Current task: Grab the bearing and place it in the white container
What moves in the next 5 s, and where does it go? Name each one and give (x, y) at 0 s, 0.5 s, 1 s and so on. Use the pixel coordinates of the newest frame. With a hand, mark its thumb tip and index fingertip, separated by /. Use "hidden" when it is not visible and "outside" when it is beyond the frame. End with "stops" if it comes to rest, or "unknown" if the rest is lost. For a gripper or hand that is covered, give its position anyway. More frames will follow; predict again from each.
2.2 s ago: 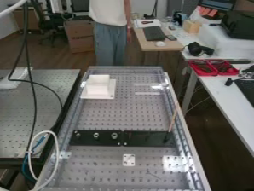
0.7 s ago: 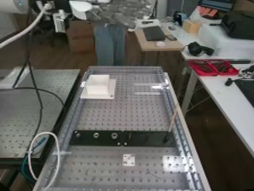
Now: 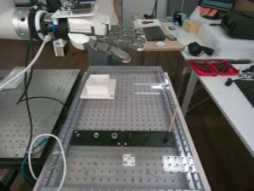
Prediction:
five-fingered robot hand: (110, 44)/(127, 40) (109, 68)/(124, 64) (108, 92)/(121, 88) (107, 116)/(119, 112) (110, 124)/(121, 122) (112, 125)/(121, 122) (112, 126)/(121, 124) (112, 128)/(121, 126) (112, 131)/(121, 129) (112, 134)/(120, 133) (112, 136)/(120, 134)
human hand in black glove on the left: outside outside outside (117, 18)/(123, 21) (118, 22)/(124, 24) (119, 22)/(125, 24) (119, 23)/(126, 26) (119, 25)/(126, 27) (119, 28)/(126, 31) (119, 29)/(125, 32) (118, 30)/(124, 33)

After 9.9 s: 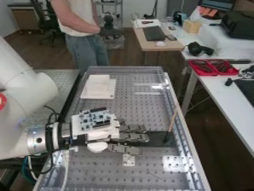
five-fingered robot hand: (111, 135)/(118, 135) (111, 136)/(117, 135) (111, 136)/(117, 135) (111, 136)/(117, 135) (112, 136)/(118, 135) (113, 133)/(119, 132) (108, 120)/(114, 119) (98, 97)/(103, 96) (94, 84)/(99, 84) (91, 74)/(97, 74) (89, 64)/(94, 64)
human hand in black glove on the left: (117, 31)/(123, 34) (117, 32)/(123, 35) (117, 33)/(123, 35) (118, 33)/(124, 35) (118, 32)/(125, 34) (119, 29)/(125, 31) (115, 21)/(122, 23) (106, 8)/(113, 10) (103, 5)/(110, 8) (101, 6)/(108, 8) (100, 6)/(106, 9)
human hand, bare on the right: outside outside outside outside outside outside (103, 38)/(105, 41) (101, 38)/(104, 41) (100, 38)/(103, 41) (99, 38)/(101, 41) (98, 37)/(100, 41)

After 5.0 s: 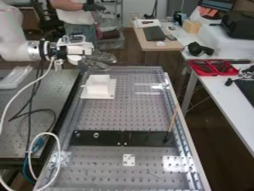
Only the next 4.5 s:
five-fingered robot hand: (89, 64)/(94, 64) (90, 69)/(96, 68) (91, 74)/(97, 73) (92, 76)/(99, 75) (91, 67)/(101, 65) (98, 45)/(111, 41) (107, 36)/(121, 32) (115, 28)/(131, 23) (119, 26)/(136, 20) (119, 27)/(137, 21)
human hand in black glove on the left: (100, 6)/(106, 9) (100, 8)/(106, 11) (100, 10)/(107, 13) (101, 10)/(107, 12) (100, 0)/(107, 1) outside outside outside outside outside
human hand, bare on the right: (98, 37)/(100, 41) (98, 37)/(100, 40) (98, 37)/(100, 40) (99, 36)/(101, 40) (111, 33)/(114, 37) (138, 25)/(144, 27) outside outside outside outside

